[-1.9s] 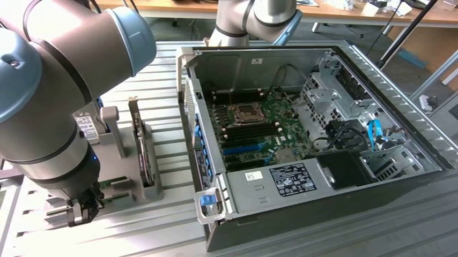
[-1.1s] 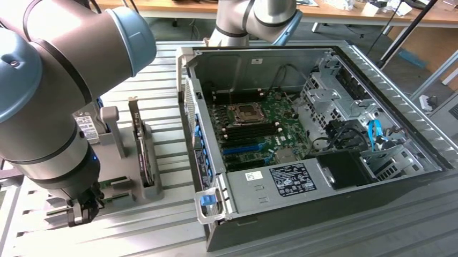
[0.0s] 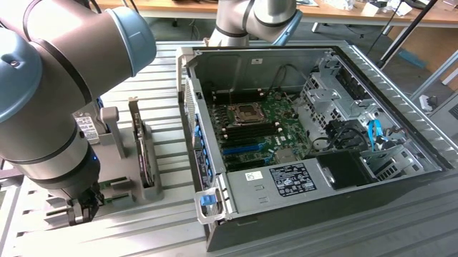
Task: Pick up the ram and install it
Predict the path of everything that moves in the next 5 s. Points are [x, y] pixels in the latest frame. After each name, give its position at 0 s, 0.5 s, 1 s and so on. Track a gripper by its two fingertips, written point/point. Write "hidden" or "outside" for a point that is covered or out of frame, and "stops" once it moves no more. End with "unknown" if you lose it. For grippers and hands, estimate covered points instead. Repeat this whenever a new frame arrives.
green RAM stick: [88, 206] [88, 206] [88, 206] [88, 206] [87, 206] [85, 202] [80, 196] [76, 191] [70, 184] [64, 176] [58, 168]
gripper: [97, 201]/[97, 202] [97, 201]/[97, 202] [97, 201]/[97, 202] [97, 201]/[97, 202] [96, 200]/[96, 201] [95, 199]/[95, 200] [94, 197]/[94, 198] [86, 186]/[86, 187] [76, 173]/[76, 174] [71, 166]/[71, 167] [67, 160]/[67, 161]

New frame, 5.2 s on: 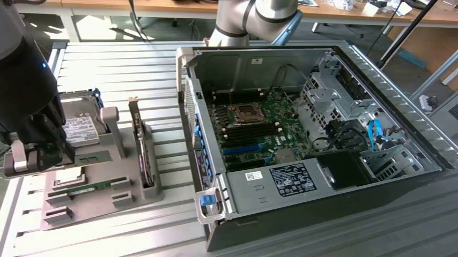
green RAM stick: [55, 165] [51, 163] [50, 162] [50, 162] [46, 155] [44, 148] [47, 148] [50, 147] [54, 147] [61, 146] [72, 145]
gripper: [65, 157]/[65, 159] [62, 154]/[62, 155] [62, 154]/[62, 155] [62, 153]/[62, 155] [58, 148]/[58, 150] [53, 141]/[53, 142] [53, 141]/[52, 142] [55, 140]/[55, 142] [66, 139]/[65, 141] [72, 138]/[72, 140] [85, 137]/[85, 138]

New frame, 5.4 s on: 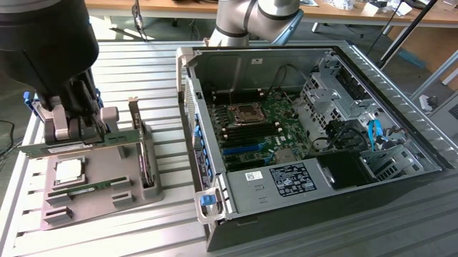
green RAM stick: [80, 143] [94, 142] [108, 141] [122, 139] [135, 138] [148, 136] [163, 135] [176, 133] [189, 132] [202, 131] [215, 130]
gripper: [96, 136]/[96, 137] [109, 134]/[109, 136] [122, 133]/[122, 134] [139, 131]/[139, 132] [152, 130]/[152, 131] [164, 128]/[164, 130] [177, 127]/[177, 128] [191, 125]/[192, 127] [204, 124]/[205, 125] [217, 123]/[217, 124] [230, 121]/[230, 122]

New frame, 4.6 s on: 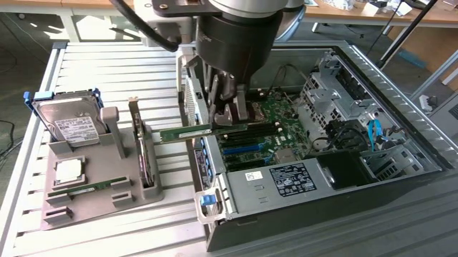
green RAM stick: [205, 131] [217, 129] [228, 128] [236, 127] [243, 126] [252, 125] [264, 123] [276, 122] [287, 120] [300, 119] [311, 117]
gripper: [219, 122]/[220, 124] [232, 121]/[233, 122] [243, 120]/[244, 121] [252, 119]/[253, 120] [259, 118]/[260, 119] [264, 117]/[265, 118] [275, 116]/[276, 117] [290, 114]/[291, 115] [302, 113]/[303, 114] [315, 112]/[316, 113] [327, 110]/[327, 111]

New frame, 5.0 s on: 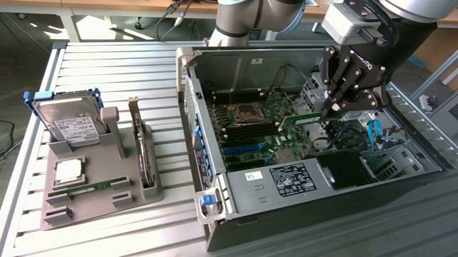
green RAM stick: [311, 117] [312, 117] [311, 116] [310, 114] [309, 112] [307, 110] [305, 107] [302, 103] stops
gripper: [327, 110]/[327, 111] [328, 110]/[329, 111] [328, 110]/[329, 111] [326, 109]/[326, 110] [323, 107]/[324, 108] [320, 105]/[321, 105] [317, 100]/[317, 101] [313, 95]/[313, 96] stops

